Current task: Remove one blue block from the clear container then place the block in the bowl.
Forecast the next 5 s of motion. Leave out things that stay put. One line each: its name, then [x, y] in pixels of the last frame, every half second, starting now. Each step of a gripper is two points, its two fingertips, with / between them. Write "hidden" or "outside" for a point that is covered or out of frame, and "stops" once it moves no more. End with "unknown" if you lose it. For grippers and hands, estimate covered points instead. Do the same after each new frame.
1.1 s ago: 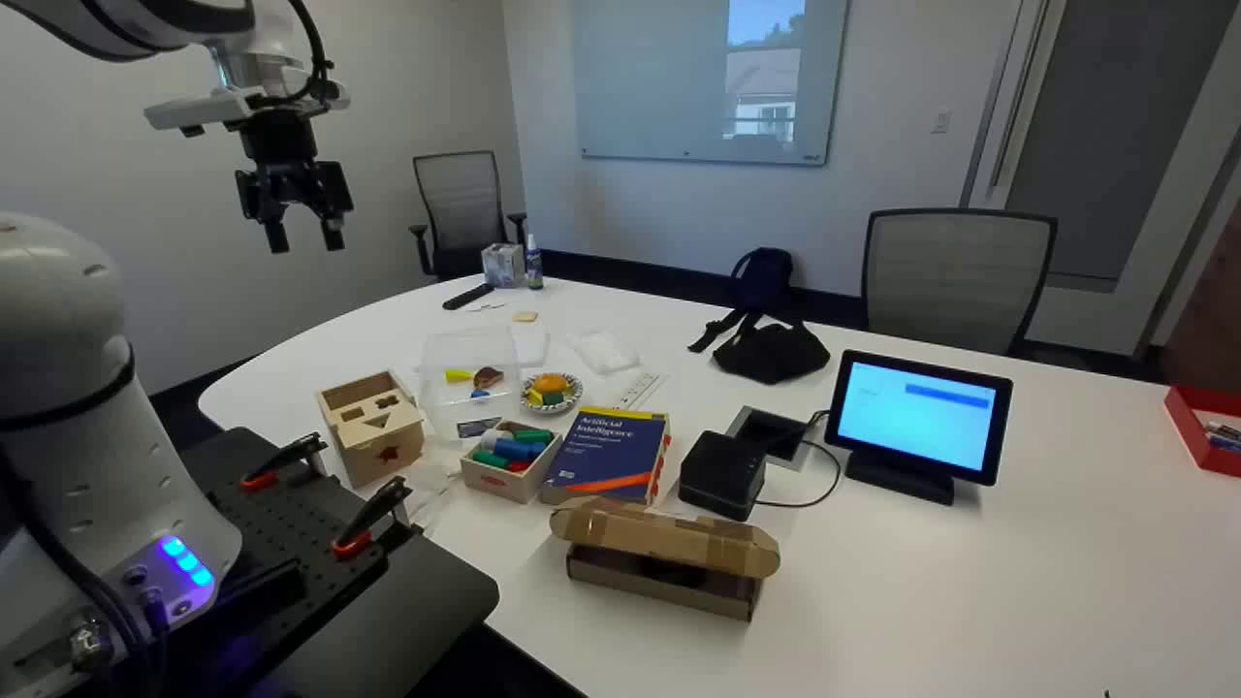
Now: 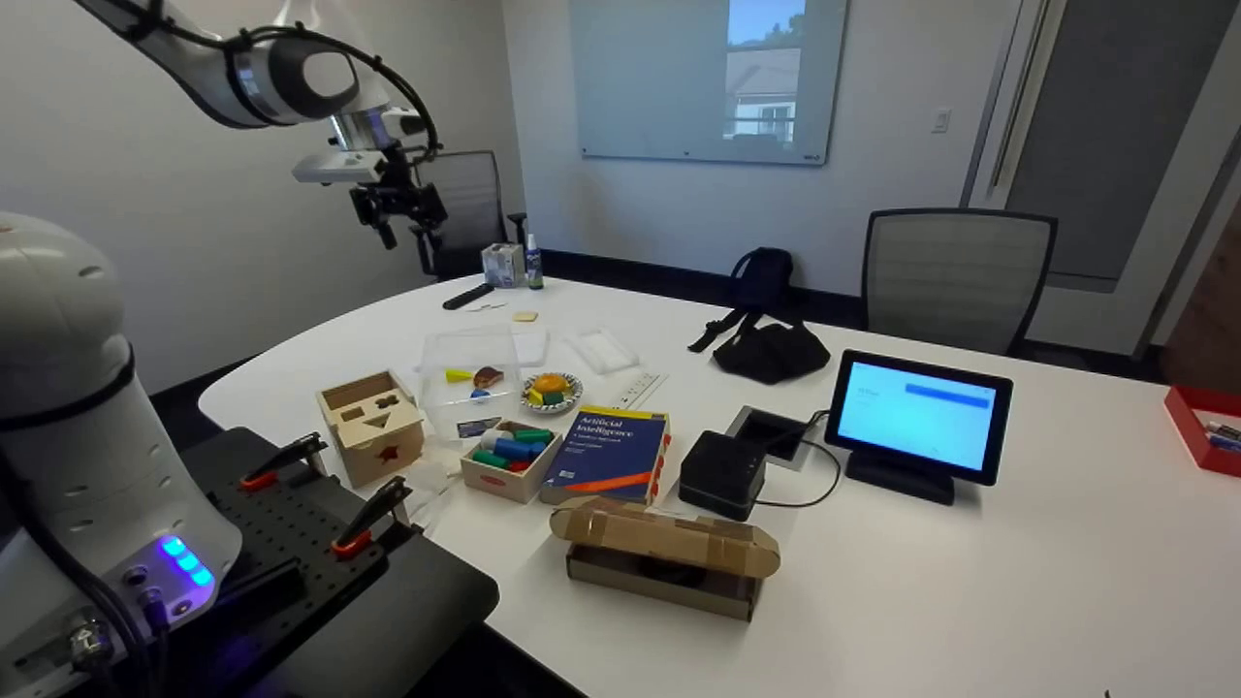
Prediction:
small blue block: [479, 394] [479, 394] [479, 394] [479, 394] [479, 394] [479, 394] [479, 393] [479, 388] [514, 360] [549, 331] [565, 348]
gripper: [438, 249]/[395, 248] [480, 297]/[441, 293] [499, 351]/[463, 346] [487, 371]/[453, 368] [490, 383]/[456, 380] [496, 391]/[463, 388] [491, 397]/[470, 395] [486, 393]/[474, 392] [491, 353]/[480, 352] [552, 320]/[541, 319] [580, 350]/[570, 348]

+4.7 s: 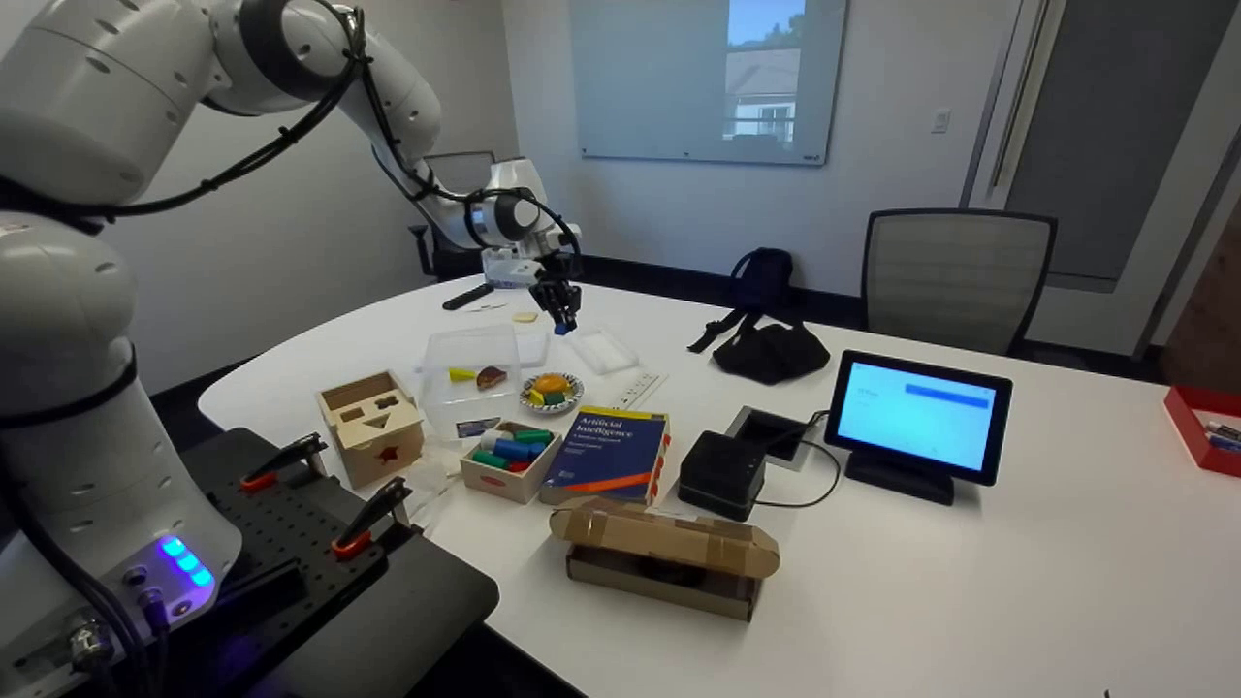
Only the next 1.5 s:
small blue block: [562, 328] [566, 359] [570, 380] [570, 389]
gripper: [572, 328]/[561, 326] [576, 360]/[567, 358] [578, 377]/[568, 375] [580, 358]/[556, 354]

